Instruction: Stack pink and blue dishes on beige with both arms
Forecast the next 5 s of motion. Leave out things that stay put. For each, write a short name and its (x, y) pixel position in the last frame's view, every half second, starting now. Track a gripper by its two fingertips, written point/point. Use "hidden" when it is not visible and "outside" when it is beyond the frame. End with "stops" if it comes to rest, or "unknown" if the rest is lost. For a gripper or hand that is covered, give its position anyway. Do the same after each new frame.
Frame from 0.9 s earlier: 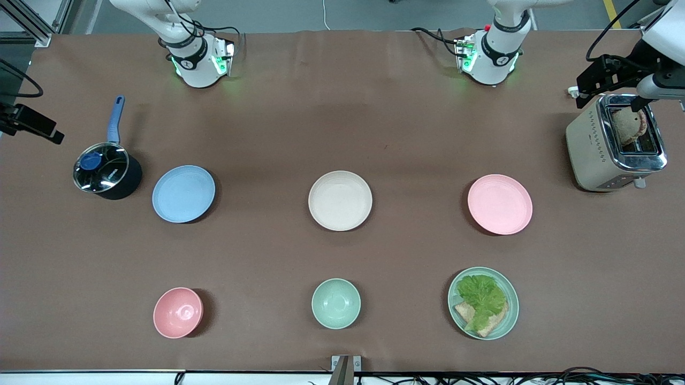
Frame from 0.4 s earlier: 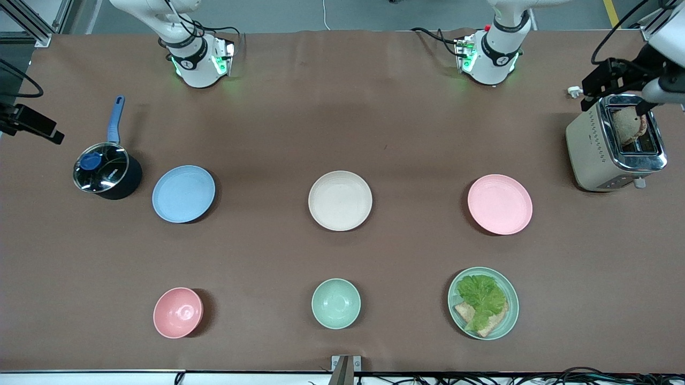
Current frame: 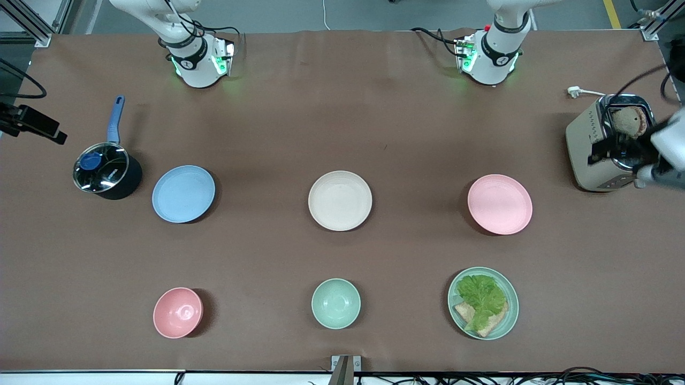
pink plate: (500, 204) (500, 204) (500, 205) (501, 206) (489, 202) (448, 186) (391, 181) (348, 188) (343, 195) stops
blue plate: (183, 194) (183, 194) (183, 194) (183, 194) (183, 194) (185, 194) (177, 191) (177, 189) (233, 181) (284, 177) (309, 181)
robot's left gripper: (591, 161)/(632, 170) (555, 194)/(580, 206) (526, 207)/(544, 218) (524, 215)/(529, 218) (532, 216)/(533, 217) (500, 194)/(502, 195) (408, 187)/(409, 187) (378, 189)/(379, 190) (372, 198)/(373, 198) (367, 204)/(382, 206) (453, 215)/(491, 216)
robot's right gripper: (22, 133)/(64, 140) (65, 180)/(98, 177) (109, 203)/(135, 196) (132, 207)/(155, 199) (149, 206)/(167, 198) (160, 203)/(163, 202) (155, 201)/(157, 200) (141, 193)/(143, 193) (204, 183)/(206, 183) (251, 173)/(253, 173) (287, 178)/(289, 178)

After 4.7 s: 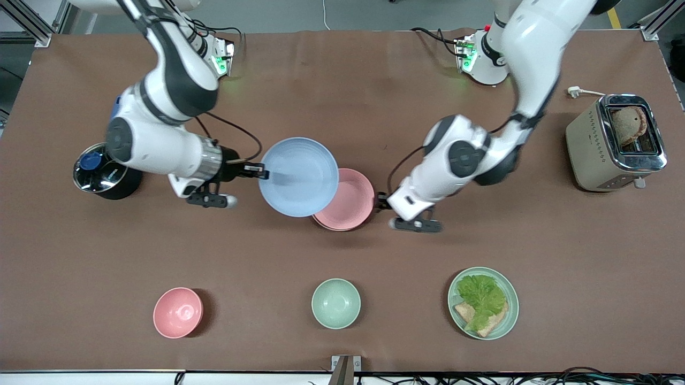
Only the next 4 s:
blue plate: (299, 176) (313, 183) (327, 189) (340, 195) stops
robot's left gripper: (377, 210)/(399, 212) (483, 207)/(527, 207) (550, 166)/(599, 168) (569, 123)/(617, 123) (571, 124)/(618, 124) (575, 125)/(621, 124) (570, 124)/(617, 123) (567, 123)/(614, 123) (565, 123)/(612, 123)
robot's right gripper: (265, 175)/(267, 175) (295, 181)/(297, 181) (311, 188)/(313, 188) (308, 186)/(318, 187) (281, 193)/(306, 194) (162, 171)/(197, 176) (51, 148)/(91, 158) (30, 130)/(72, 137) (22, 130)/(66, 137)

